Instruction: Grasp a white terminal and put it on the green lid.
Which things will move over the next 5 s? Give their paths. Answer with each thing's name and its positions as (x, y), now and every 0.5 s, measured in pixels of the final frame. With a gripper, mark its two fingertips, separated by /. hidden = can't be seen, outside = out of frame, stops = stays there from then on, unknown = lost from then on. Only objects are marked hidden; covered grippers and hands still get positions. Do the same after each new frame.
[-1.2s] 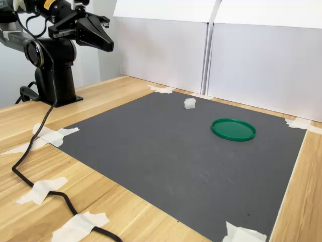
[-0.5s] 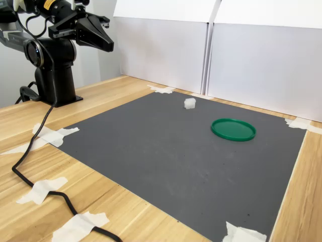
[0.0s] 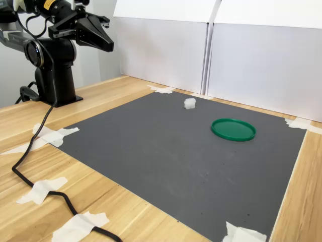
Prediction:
black robot gripper: (111, 48)/(112, 46) (115, 46)/(117, 45) (132, 34)/(134, 32) (151, 43)/(153, 42) (164, 42)/(171, 43) (169, 49)/(184, 50) (178, 65)/(192, 70) (182, 81)/(196, 87) (183, 89)/(197, 96) (185, 93)/(199, 101) (185, 97)/(199, 104)

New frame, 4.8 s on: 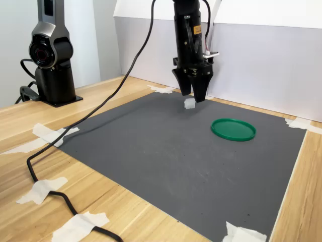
white terminal block: (190, 103) (190, 103) (189, 103) (199, 95) (229, 78) (236, 95) (233, 117) (232, 125) stops
black robot gripper: (186, 94)/(200, 101) (183, 101)/(197, 108) (185, 104)/(192, 107) (195, 97)/(200, 99) (226, 81)/(231, 83) (233, 99)/(239, 101) (229, 111)/(236, 115) (228, 105)/(239, 112) (225, 65)/(232, 65) (181, 31)/(183, 29) (148, 43)/(150, 42)

